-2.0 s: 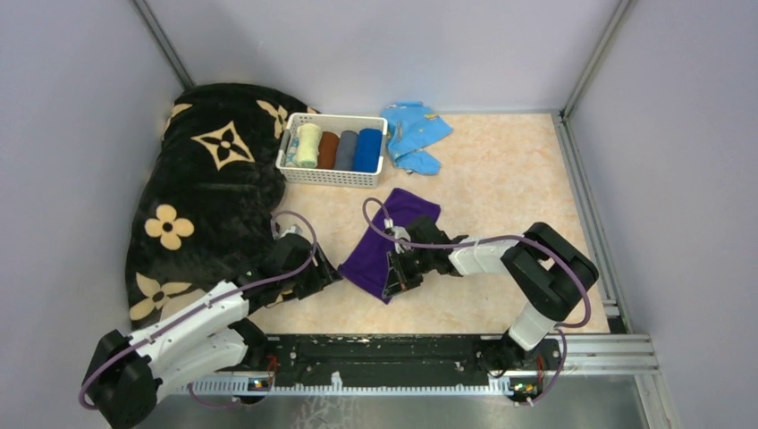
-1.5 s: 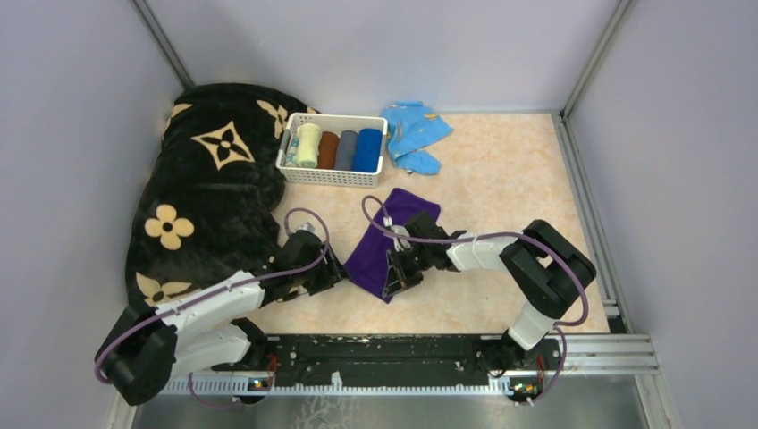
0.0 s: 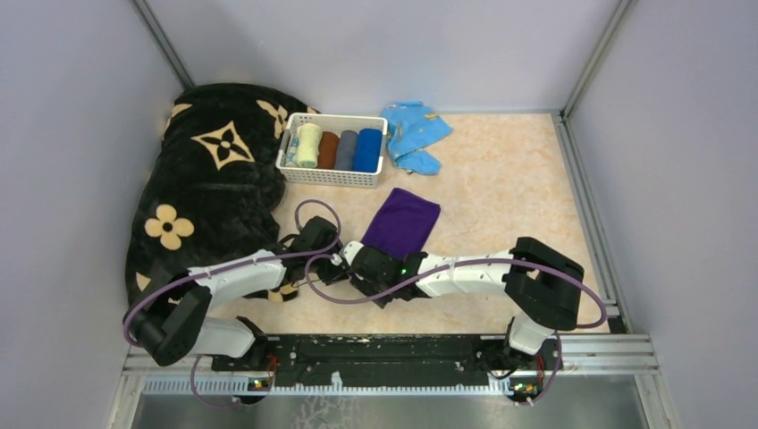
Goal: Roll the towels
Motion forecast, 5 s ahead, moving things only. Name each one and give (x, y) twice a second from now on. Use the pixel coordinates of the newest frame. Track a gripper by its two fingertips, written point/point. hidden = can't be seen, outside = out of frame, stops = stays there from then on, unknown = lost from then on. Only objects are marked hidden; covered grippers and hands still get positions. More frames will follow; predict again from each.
robot's left gripper: (347, 276)/(358, 268) (347, 276)/(358, 268) (339, 276)/(352, 265) (332, 284)/(347, 272) (347, 279)/(357, 272) (353, 277)/(360, 270) (353, 277)/(360, 270) (347, 277)/(357, 268) (331, 277)/(346, 264) (341, 275)/(357, 264) (350, 267)/(362, 257)
robot's right gripper: (375, 295)/(382, 285) (376, 289)/(380, 282) (365, 297)/(366, 297) (372, 296)/(373, 296) (376, 294)/(377, 294) (372, 283)/(381, 277) (373, 294)/(382, 284) (378, 290)/(379, 289) (371, 283)/(371, 283) (373, 284)/(373, 284) (379, 277)/(381, 277)

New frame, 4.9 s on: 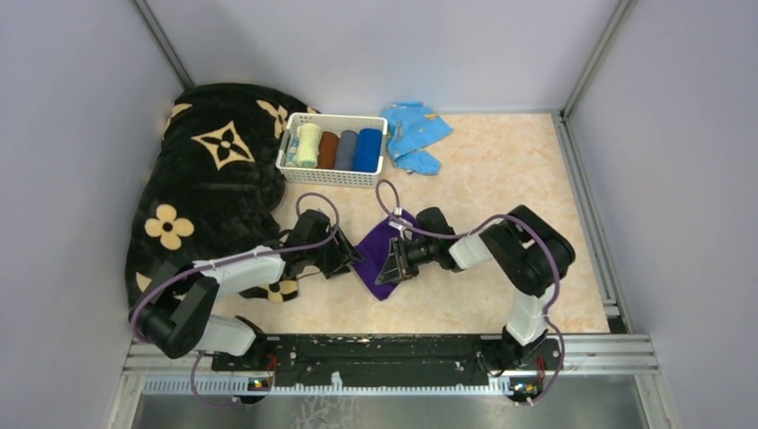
robot's left gripper: (349, 267)/(362, 258) (352, 266)/(363, 257) (353, 266)/(363, 257) (347, 266)/(361, 255) (332, 271)/(348, 258) (342, 273)/(355, 263) (345, 271)/(356, 260) (345, 271)/(357, 260) (344, 269)/(357, 258) (327, 262)/(342, 249) (337, 272)/(350, 261)
robot's right gripper: (376, 282)/(378, 282) (370, 276)/(382, 266) (371, 288)/(383, 274) (378, 282)/(383, 276) (368, 285)/(369, 285) (368, 284)/(370, 284) (369, 277)/(382, 267) (364, 291)/(376, 270) (375, 283)/(381, 274) (370, 285)/(373, 281) (368, 285)/(370, 285)

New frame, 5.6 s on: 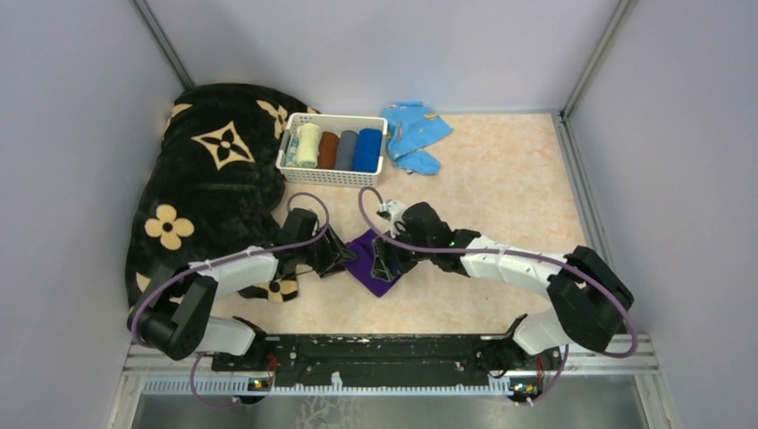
purple towel: (378, 262) (375, 263) (372, 265) (365, 271) (365, 271) (362, 271) (362, 271) (354, 271) (348, 269) (348, 267) (343, 233)
robot's left gripper: (344, 267)/(356, 257) (345, 266)/(357, 256) (341, 268)/(356, 255) (334, 273)/(348, 261) (344, 274)/(355, 263) (343, 274)/(355, 263) (343, 273)/(356, 260) (337, 275)/(352, 260) (340, 279)/(353, 263) (345, 275)/(356, 263) (342, 248)/(350, 242)
robot's right gripper: (372, 273)/(389, 260) (363, 292)/(376, 271) (372, 278)/(376, 272) (362, 286)/(365, 284) (366, 283)/(374, 281) (359, 289)/(374, 269) (368, 288)/(376, 271) (358, 281)/(364, 275) (348, 283)/(354, 281) (348, 281)/(353, 281) (353, 278)/(369, 274)

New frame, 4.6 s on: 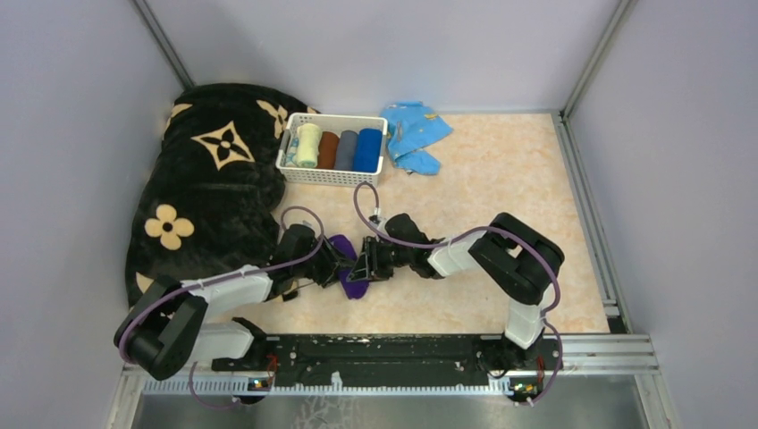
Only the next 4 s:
purple towel: (348, 267) (341, 221) (333, 147) (333, 139) stops
robot's left gripper: (347, 273)/(356, 264) (339, 225)/(347, 220) (331, 144)/(340, 141) (332, 151)/(339, 149) (329, 150)/(342, 149) (325, 148)/(343, 145) (308, 134)/(332, 129) (251, 163)/(284, 159) (216, 209)/(251, 203)
robot's right gripper: (347, 280)/(355, 281) (356, 270)/(374, 263) (386, 274)/(408, 262) (392, 274)/(416, 260) (394, 275)/(417, 261) (394, 274)/(418, 260) (406, 264)/(433, 250) (465, 219)/(503, 221) (513, 208)/(556, 217)

